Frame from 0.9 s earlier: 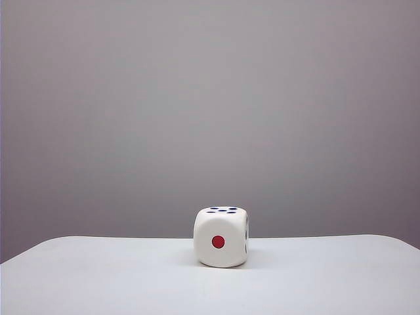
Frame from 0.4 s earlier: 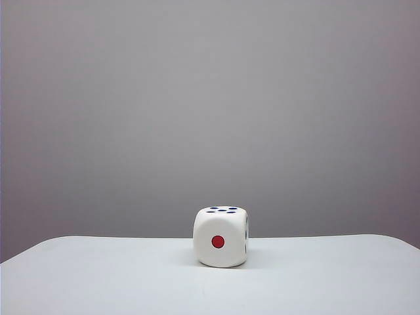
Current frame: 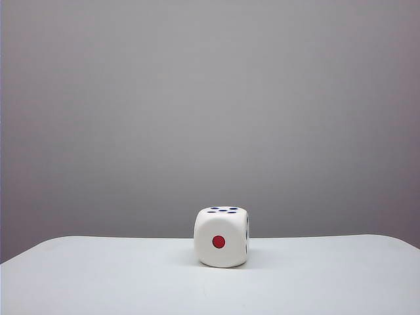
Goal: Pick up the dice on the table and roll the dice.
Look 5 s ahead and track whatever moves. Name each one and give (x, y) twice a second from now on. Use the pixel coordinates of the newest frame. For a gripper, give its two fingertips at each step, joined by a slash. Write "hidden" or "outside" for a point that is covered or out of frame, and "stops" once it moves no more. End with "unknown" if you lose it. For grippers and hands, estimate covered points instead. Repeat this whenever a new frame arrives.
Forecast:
large white dice: (221, 236) (221, 236) (221, 236) (221, 236) (218, 237) (231, 229) (246, 164) (253, 196) (256, 237) stops
robot's left gripper: outside (81, 82)/(81, 82) (104, 95)/(104, 95) (101, 103)/(101, 103) (103, 102)/(103, 102) (102, 105)/(102, 105) (104, 104)/(104, 104) (106, 104)/(106, 104) (107, 105)/(107, 105) (100, 110)/(100, 110) (55, 70)/(55, 70)
robot's right gripper: outside (367, 52)/(369, 52) (252, 142)/(276, 155) (230, 199)/(266, 218) (215, 213)/(243, 227) (232, 208)/(237, 211) (250, 151)/(256, 154) outside outside (322, 28)/(365, 45) (341, 56)/(373, 68)

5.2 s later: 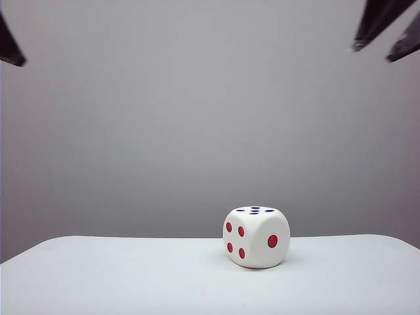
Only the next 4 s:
robot's left gripper: (17, 62)/(17, 62) outside outside outside outside outside outside stops
robot's right gripper: (359, 43)/(392, 53) outside outside outside outside outside outside stops

